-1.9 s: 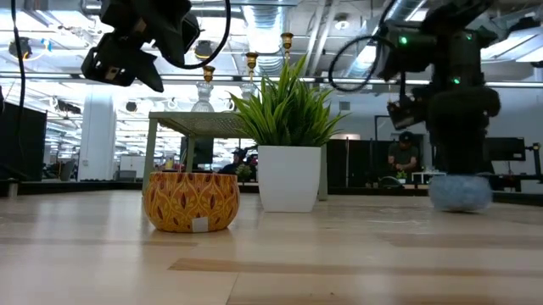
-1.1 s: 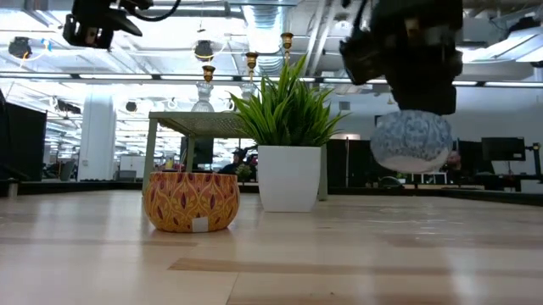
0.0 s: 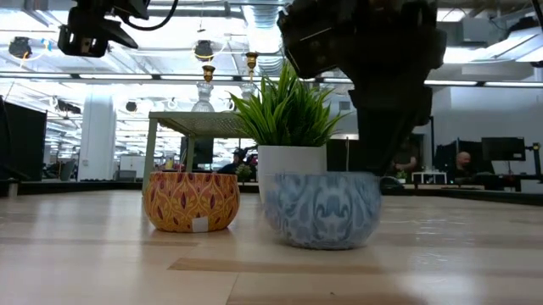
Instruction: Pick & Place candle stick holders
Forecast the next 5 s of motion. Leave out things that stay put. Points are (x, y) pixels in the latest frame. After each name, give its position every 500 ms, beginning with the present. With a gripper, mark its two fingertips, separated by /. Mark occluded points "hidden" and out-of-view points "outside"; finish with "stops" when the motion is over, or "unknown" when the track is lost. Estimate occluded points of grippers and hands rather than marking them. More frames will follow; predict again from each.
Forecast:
robot's left gripper: (133, 45)/(143, 18) (129, 97)/(145, 74) (147, 136)/(163, 116) (165, 133)/(177, 117) (173, 124)/(186, 107) (180, 119)/(192, 101) (181, 118)/(193, 100) (183, 117)/(194, 99) (191, 119)/(202, 103) (191, 100)/(202, 80) (180, 105)/(181, 104)
robot's right gripper: (372, 162)/(375, 171) outside outside outside outside outside outside (458, 48)/(458, 48) (436, 64)/(436, 64) stops

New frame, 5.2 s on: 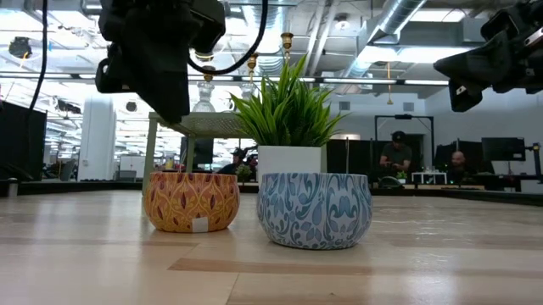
orange patterned candle bowl: (191, 202) (191, 202) (191, 202) (171, 190) (167, 139) (177, 77) (204, 70) (232, 63) (234, 92) (236, 92) (237, 97)
robot's left gripper: (177, 124)/(182, 117) (157, 164)/(176, 145) (159, 184)/(176, 172) (154, 192)/(164, 186) (155, 184)/(155, 184) (165, 81)/(165, 81) (189, 78)/(189, 78) (216, 72)/(216, 72) (218, 93)/(218, 93) (221, 96)/(221, 96) (222, 102)/(222, 102)

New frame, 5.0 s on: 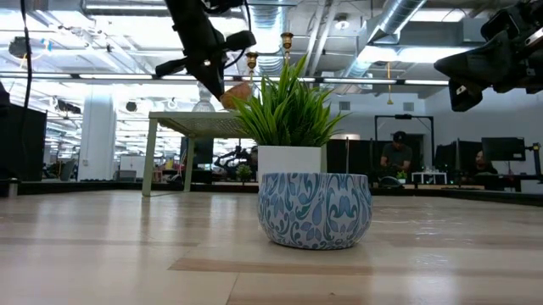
blue floral candle bowl: (315, 211) (315, 211) (315, 211) (315, 211) (315, 211) (315, 211) (315, 211) (315, 211) (322, 211) (331, 212) (331, 212)
robot's left gripper: (222, 102)/(222, 102) (223, 104)/(223, 104) (221, 104)/(228, 102) (225, 88)/(234, 84) outside (240, 13)/outside (236, 90)/(254, 72) (240, 160)/(261, 145) (258, 171)/(281, 155) (254, 188)/(277, 172) (264, 182)/(288, 164)

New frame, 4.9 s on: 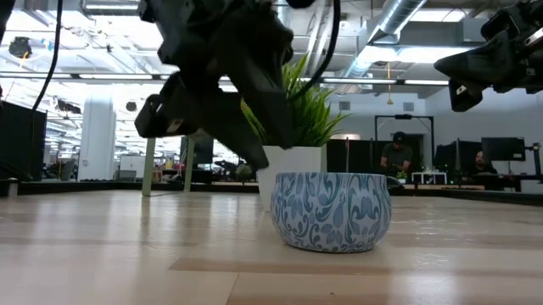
blue floral candle bowl: (331, 212) (331, 212) (311, 201) (278, 183) (288, 232) (289, 233) (285, 224) (274, 202) (258, 189) (227, 212) (221, 215)
robot's left gripper: (265, 167)/(288, 148) (272, 194)/(296, 178) (247, 233)/(268, 221) (267, 194)/(267, 194) (245, 63)/(246, 63) (240, 119)/(248, 81) (256, 185)/(271, 146) (241, 231)/(250, 210) (248, 198)/(248, 198) (219, 174)/(219, 174) (226, 86)/(226, 75)

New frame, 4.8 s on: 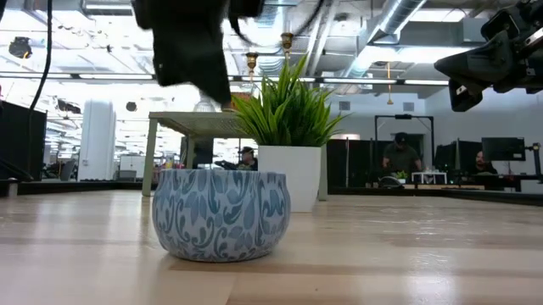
blue floral candle bowl: (221, 215) (221, 215) (211, 213) (204, 163) (194, 92) (185, 54) (188, 75) (190, 97) (191, 102) stops
robot's left gripper: (223, 109)/(223, 108) (216, 157)/(211, 137) (206, 207)/(200, 198) (212, 196)/(212, 196) (197, 82)/(197, 82) (170, 53)/(170, 53) (175, 79)/(175, 79) (181, 102)/(181, 102) (182, 102)/(182, 102) (179, 99)/(187, 98) outside

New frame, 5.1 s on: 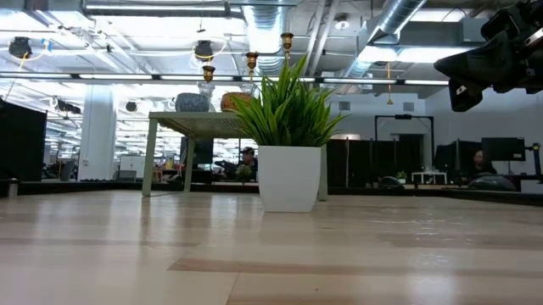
robot's left gripper: outside (139, 26)/(140, 25) (129, 23)/(129, 22) (139, 47)/(139, 46) (141, 66)/(141, 65) (143, 74)/(142, 72) (144, 83)/(144, 82) stops

